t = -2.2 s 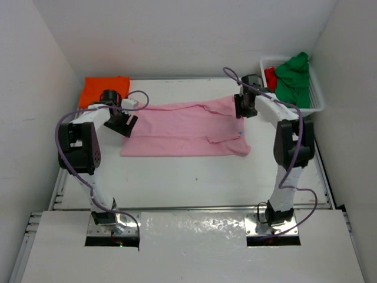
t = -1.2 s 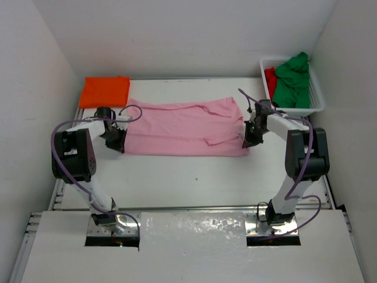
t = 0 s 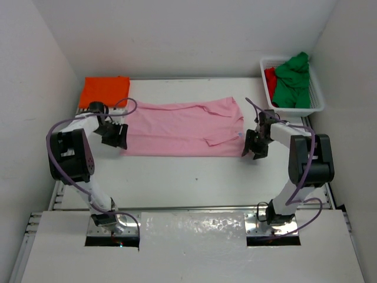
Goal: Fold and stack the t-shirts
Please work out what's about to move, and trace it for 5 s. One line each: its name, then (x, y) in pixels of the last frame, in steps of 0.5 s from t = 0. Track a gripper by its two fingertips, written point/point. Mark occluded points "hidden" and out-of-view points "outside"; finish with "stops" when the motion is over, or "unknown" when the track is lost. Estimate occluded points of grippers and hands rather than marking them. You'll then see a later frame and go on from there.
pink t-shirt: (187, 130) (187, 134) (186, 147) (186, 154) stops
robot's left gripper: (118, 146)/(125, 148) (126, 152)/(126, 152) (121, 172)/(121, 172) (102, 151)/(110, 154) (123, 118)/(133, 120) (125, 119)/(135, 120) (133, 122)/(133, 122) (131, 122)/(131, 122) (130, 128)/(130, 128) stops
robot's right gripper: (244, 155)/(253, 158) (244, 155)/(244, 155) (248, 178)/(248, 178) (260, 154)/(266, 156) (232, 126)/(239, 128) (229, 128)/(238, 129) (230, 129)/(230, 129) (232, 131)/(232, 131) (232, 139)/(232, 139) (227, 139)/(234, 140) (228, 136)/(228, 136)

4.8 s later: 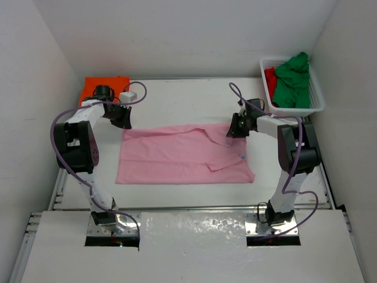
robot's left gripper: (131, 128)/(131, 128) (127, 127)/(127, 127) (125, 140)/(125, 140) (121, 151)/(124, 154) (115, 130)/(120, 138) (189, 129)/(190, 138) (209, 145)/(209, 153) (212, 146)/(210, 153) (210, 151)/(210, 151) stops
robot's right gripper: (228, 135)/(231, 136) (231, 134)/(231, 134) (235, 143)/(235, 143) (234, 152)/(234, 152) (233, 153)/(233, 153) (234, 140)/(234, 140) (232, 138)/(232, 139) (232, 139)/(232, 139) (231, 139)/(232, 139) (236, 139)/(241, 140) (237, 144)/(240, 145)

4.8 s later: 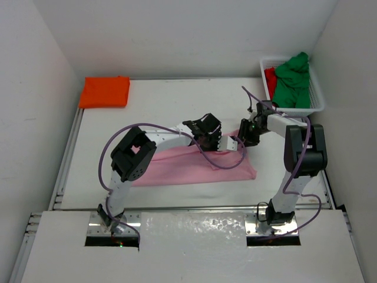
robot's left gripper: (212, 149)/(212, 149) (212, 149)/(212, 149) (210, 154)/(210, 154) (207, 157)/(207, 157) (208, 158)/(207, 159) (207, 156)/(204, 163) (207, 163)/(205, 172) (208, 164)/(207, 167) (207, 163)/(205, 171) (211, 150)/(209, 161) (206, 154)/(206, 164)
robot's right gripper: (236, 144)/(241, 146) (238, 144)/(238, 144) (239, 148)/(239, 148) (239, 163)/(239, 163) (239, 173)/(239, 173) (242, 153)/(248, 154) (240, 140)/(246, 141) (244, 145)/(244, 145) (247, 149)/(248, 149) (249, 137)/(256, 139) (240, 165)/(246, 168)

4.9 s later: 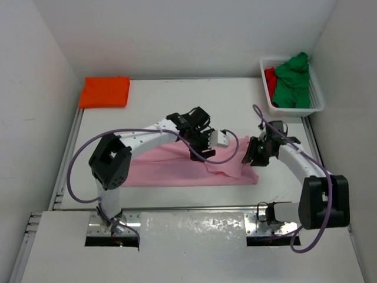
pink t-shirt: (187, 163) (187, 163) (187, 164) (187, 164) (187, 164) (187, 164) (187, 164) (188, 163) (187, 156) stops
robot's left gripper: (205, 150)/(204, 161) (209, 167)/(207, 176) (211, 165)/(209, 171) (207, 169)/(207, 169) (205, 169)/(205, 169) (206, 164)/(203, 173) (189, 133)/(189, 136) (133, 155)/(136, 158) (128, 153)/(132, 157) (129, 137)/(136, 144) (122, 132)/(131, 138)
robot's right gripper: (243, 161)/(249, 163) (236, 167)/(243, 170) (234, 171)/(240, 174) (237, 174)/(237, 174) (237, 178)/(237, 178) (238, 174)/(243, 176) (245, 132)/(246, 132) (243, 141)/(244, 141) (243, 124)/(243, 124) (238, 108)/(243, 109) (247, 136)/(257, 137)

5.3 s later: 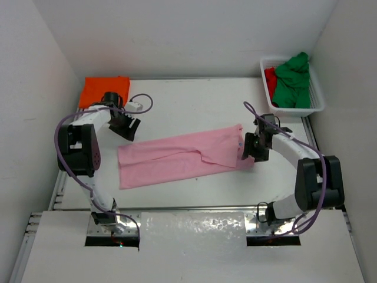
pink t-shirt: (186, 157) (183, 154) (181, 141) (190, 131) (190, 130) (190, 130) (190, 130) (190, 130) (190, 130) (200, 132) (208, 137)
robot's left gripper: (123, 134)/(132, 139) (124, 144)/(132, 149) (121, 144)/(133, 150) (119, 148)/(132, 153) (112, 139)/(127, 145) (91, 120)/(112, 125) (97, 127)/(118, 132) (98, 124)/(119, 129) (99, 124)/(119, 129) (139, 125)/(152, 141) (177, 166)/(167, 184)
robot's right gripper: (243, 158)/(254, 160) (245, 155)/(248, 155) (233, 105)/(235, 106) (221, 83)/(235, 88) (218, 68)/(236, 72) (211, 158)/(227, 164) (190, 169)/(200, 177) (180, 179)/(183, 183) (183, 181)/(183, 181) (211, 182)/(211, 182) (224, 191)/(225, 191)

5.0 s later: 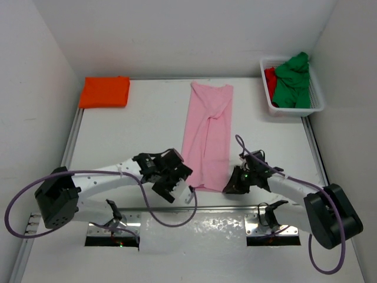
pink t-shirt: (208, 138) (208, 138) (208, 138) (208, 132) (209, 116) (210, 115) (210, 114) (210, 114) (209, 114) (209, 113) (211, 110)
robot's left gripper: (179, 169)/(167, 187) (187, 177)/(178, 186) (184, 184)/(184, 184) (188, 165)/(188, 165) (192, 118)/(192, 118) (191, 113)/(191, 113) (193, 109)/(193, 109) (189, 105)/(191, 110) (179, 77)/(187, 85) (181, 116)/(184, 124) (189, 134)/(189, 144)
robot's right gripper: (224, 191)/(226, 192) (227, 190)/(233, 192) (220, 186)/(223, 187) (221, 170)/(221, 170) (227, 125)/(227, 125) (228, 121)/(228, 121) (228, 119)/(228, 119) (233, 109)/(235, 110) (225, 111)/(226, 111) (214, 114)/(214, 114) (219, 105)/(219, 105)

